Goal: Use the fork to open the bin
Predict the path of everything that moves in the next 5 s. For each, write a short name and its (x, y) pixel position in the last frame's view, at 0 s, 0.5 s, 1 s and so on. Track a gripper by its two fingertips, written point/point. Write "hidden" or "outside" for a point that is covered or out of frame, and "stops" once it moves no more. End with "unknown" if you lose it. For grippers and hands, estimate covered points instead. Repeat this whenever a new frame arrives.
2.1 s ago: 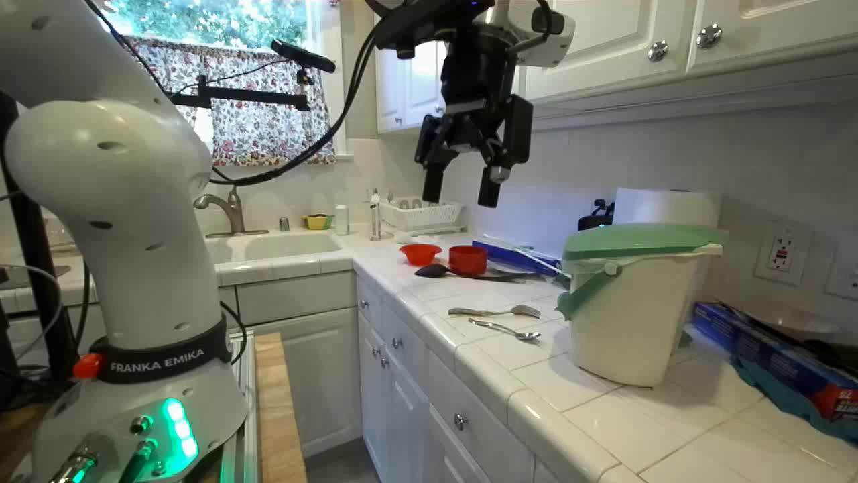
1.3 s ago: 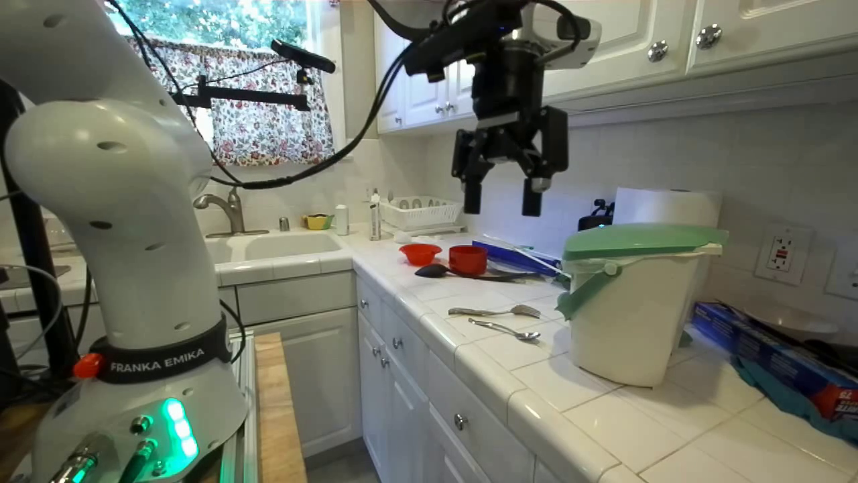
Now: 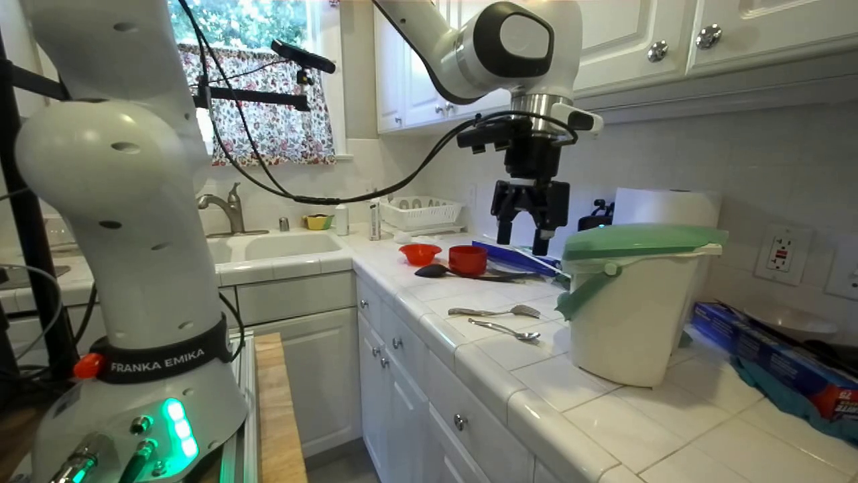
gripper: (539, 255)/(506, 245) (553, 253)/(521, 244) (530, 255)/(507, 246) (536, 280)/(513, 267) (539, 279)/(515, 266) (531, 280)/(510, 268) (523, 291)/(501, 279) (526, 302)/(504, 289) (521, 308)/(499, 295) stops

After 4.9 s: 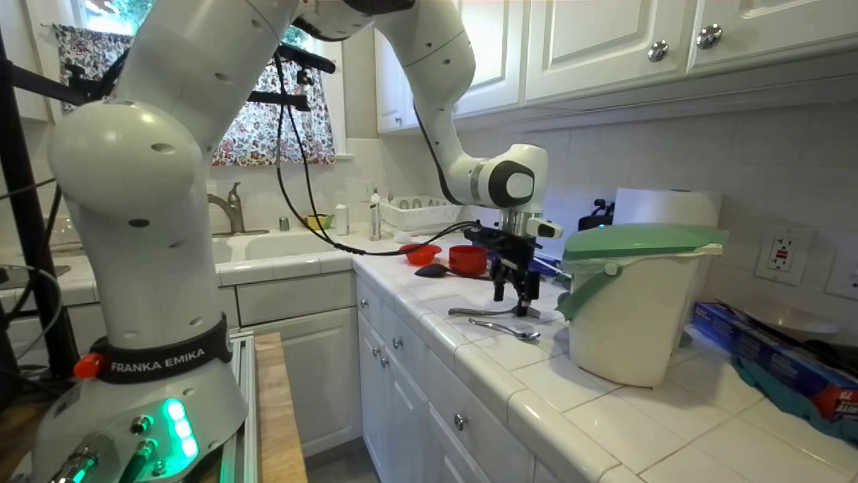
silver fork: (497, 311) (497, 311) (497, 311) (497, 311) (497, 311) (498, 311) (498, 309) (496, 298) (494, 285) (498, 278) (511, 275)
gripper: (520, 315)/(499, 301) (521, 315)/(499, 301) (520, 314)/(498, 300) (515, 314)/(495, 301) (507, 319)/(497, 313) (504, 314)/(503, 313) (506, 313)/(505, 312) (502, 301)/(501, 300) (501, 287)/(500, 287) (506, 282)/(505, 281) (521, 278)/(519, 278)

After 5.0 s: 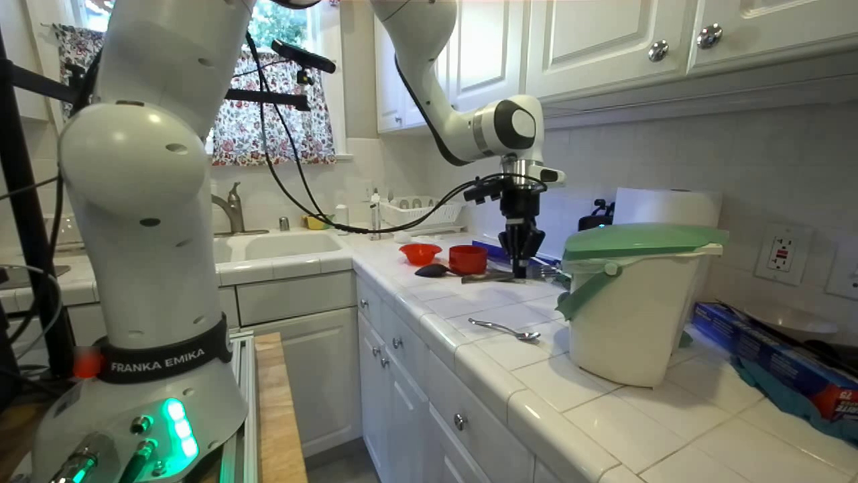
silver fork: (511, 275) (507, 271) (511, 264) (515, 260) (515, 259) (515, 259) (512, 258) (512, 250) (514, 251) (513, 256) (513, 260)
gripper: (521, 278)/(519, 278) (517, 273)/(516, 273) (522, 264)/(521, 264) (527, 260)/(526, 261) (527, 258)/(526, 258) (526, 259)/(525, 259) (523, 258)/(522, 258) (522, 250)/(521, 251) (525, 251)/(524, 252) (523, 257)/(522, 257) (525, 261)/(524, 261)

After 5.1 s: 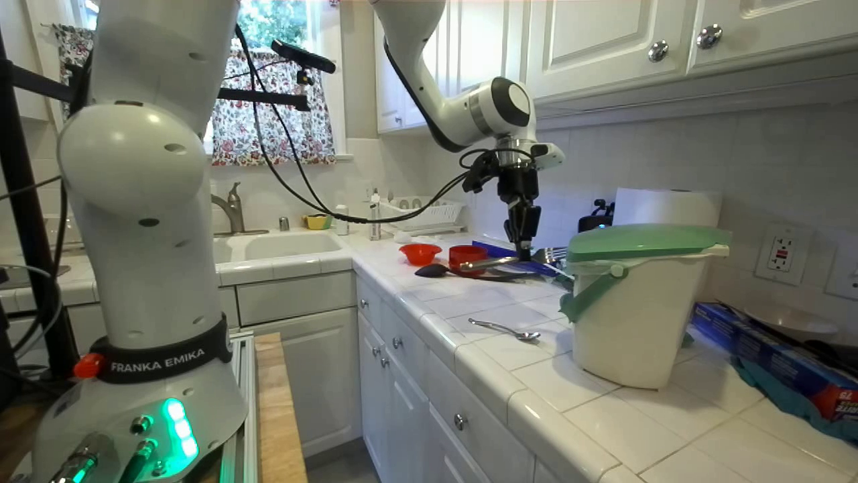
silver fork: (513, 260) (516, 259) (515, 256) (516, 255) (518, 256) (519, 257) (519, 260) (519, 263) (520, 260) (521, 255) (524, 243)
gripper: (526, 261)/(525, 261) (528, 260)/(527, 260) (525, 256)/(524, 257) (527, 256)/(526, 256) (529, 257)/(528, 257) (530, 258)/(529, 258) (530, 261)/(529, 262) (530, 264)/(529, 264) (532, 262)/(531, 262) (533, 257)/(532, 257) (535, 244)/(534, 244)

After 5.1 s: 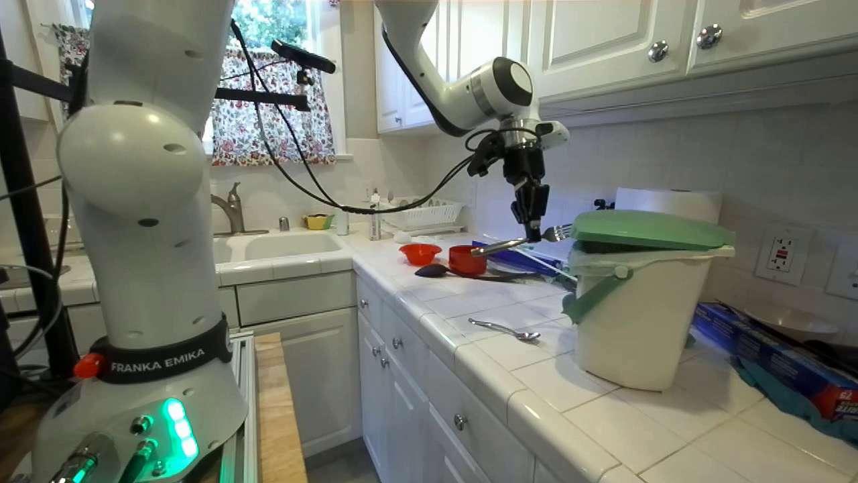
silver fork: (524, 241) (534, 223) (547, 205) (565, 187) (581, 173) (595, 158) (611, 142) (626, 135) (633, 129) (638, 120) (641, 115)
white plastic bin: (641, 314) (651, 312) (657, 311) (664, 311) (667, 312) (667, 313) (668, 314) (673, 315) (674, 318) (681, 322) (690, 328)
green bin lid: (650, 231) (664, 221) (678, 211) (696, 202) (714, 191) (721, 182) (733, 176) (747, 174) (755, 174) stops
gripper: (536, 241)/(535, 242) (546, 221)/(545, 222) (557, 203)/(556, 204) (575, 185)/(575, 186) (593, 172)/(592, 173) (606, 155)/(605, 156) (622, 141)/(621, 143) (636, 134)/(635, 135) (644, 127)/(643, 129) (649, 118)/(649, 120) (653, 112)/(653, 113)

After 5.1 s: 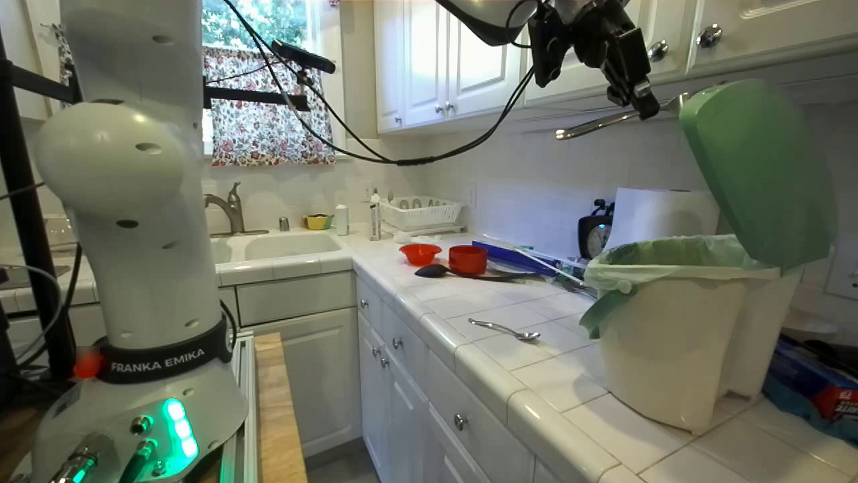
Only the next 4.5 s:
silver fork: (641, 114) (652, 96) (651, 91) (612, 139) (569, 195) (552, 232) (540, 265) (528, 298) (529, 314) (531, 320)
white plastic bin: (692, 329) (709, 335) stops
green bin lid: (760, 173) (792, 177) stops
gripper: (654, 110)/(654, 112) (664, 95)/(663, 97) (664, 85)/(663, 88) (613, 138)/(612, 140) (575, 196)/(574, 196) (563, 236)/(562, 236) (543, 282)/(542, 281) (534, 305)/(533, 304) (534, 322)/(534, 321) (536, 325)/(536, 324)

